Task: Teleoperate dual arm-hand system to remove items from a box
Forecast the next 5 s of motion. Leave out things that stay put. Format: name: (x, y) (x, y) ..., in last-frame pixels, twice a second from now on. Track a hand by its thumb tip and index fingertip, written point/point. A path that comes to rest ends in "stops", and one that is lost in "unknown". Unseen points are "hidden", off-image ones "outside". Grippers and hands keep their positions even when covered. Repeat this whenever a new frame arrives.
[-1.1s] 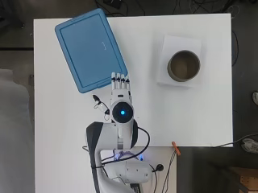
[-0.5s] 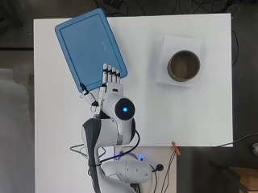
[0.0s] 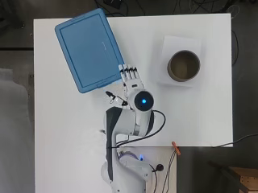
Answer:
blue plastic lid: (91, 51) (91, 51) (91, 51) (91, 51) (89, 48) (80, 57) (63, 84) (67, 114) (83, 133) stops
white five-fingered robot hand: (106, 92)/(120, 65) (99, 91)/(108, 66) (96, 89)/(101, 67) (98, 86)/(101, 68) (97, 80)/(95, 64) (87, 84)/(81, 74) (65, 105)/(56, 104) (67, 136)/(59, 138) (72, 133)/(68, 126) (70, 103)/(76, 81) (80, 86)/(84, 65)

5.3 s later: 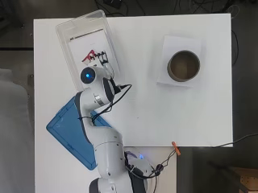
red and white snack packet: (94, 62) (94, 62) (94, 62) (94, 62) (94, 62) (107, 60) (137, 60) (167, 50) hidden hidden hidden
white five-fingered robot hand: (85, 75)/(89, 56) (83, 72)/(88, 53) (83, 70)/(86, 54) (96, 66)/(101, 46) (91, 66)/(93, 53) (105, 64)/(109, 52) (136, 65)/(140, 54) (166, 55)/(170, 44) (173, 55)/(176, 43) (183, 60)/(194, 51) (148, 58)/(169, 43)

